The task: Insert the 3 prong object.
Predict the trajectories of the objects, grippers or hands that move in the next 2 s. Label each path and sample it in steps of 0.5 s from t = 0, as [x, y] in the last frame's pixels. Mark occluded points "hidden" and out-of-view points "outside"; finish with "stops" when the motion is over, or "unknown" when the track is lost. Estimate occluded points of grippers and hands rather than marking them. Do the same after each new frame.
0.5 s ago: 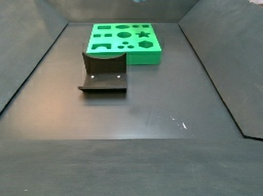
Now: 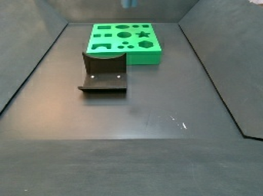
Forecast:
blue three-prong object: [129, 0] [116, 0] [115, 0] [128, 11] [125, 20]

